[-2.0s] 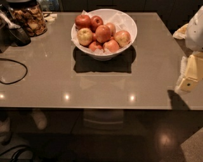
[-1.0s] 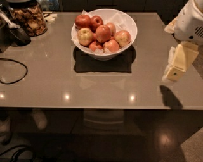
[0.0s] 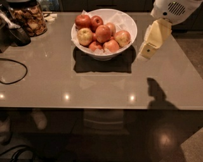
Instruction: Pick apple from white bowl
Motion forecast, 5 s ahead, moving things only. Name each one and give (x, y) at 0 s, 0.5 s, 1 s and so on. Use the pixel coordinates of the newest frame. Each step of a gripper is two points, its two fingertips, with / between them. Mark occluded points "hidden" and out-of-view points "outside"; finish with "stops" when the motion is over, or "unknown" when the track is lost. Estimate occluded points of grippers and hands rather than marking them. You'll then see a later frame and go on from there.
robot gripper: (140, 59)/(151, 15) (121, 43)/(138, 5) (109, 33)/(129, 2) (105, 30)/(123, 2) (95, 22)/(109, 3) (90, 22)/(104, 3) (87, 24)/(101, 6) (90, 28)/(105, 11) (94, 32)/(109, 17) (97, 36)/(112, 21) (98, 38)/(112, 24)

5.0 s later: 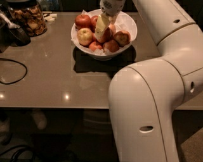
red apple: (103, 34) (103, 34) (103, 34) (103, 34) (103, 34) (104, 34) (103, 34) (102, 33) (103, 30) (103, 27) (103, 20)
robot gripper: (98, 38)/(112, 24) (96, 40)/(111, 26) (95, 42)/(109, 28) (94, 43)/(108, 29) (93, 43)/(109, 29) (93, 43)/(109, 29) (96, 43)/(108, 30) (98, 40)/(108, 29) (98, 37)/(108, 26) (97, 34)/(108, 23) (97, 26)/(108, 17)

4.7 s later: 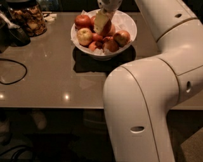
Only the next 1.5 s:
red apple: (103, 26) (102, 17) (102, 7) (102, 1)
robot gripper: (97, 33)/(108, 22) (97, 22)/(107, 14) (96, 11)/(107, 6) (96, 4)/(107, 0)

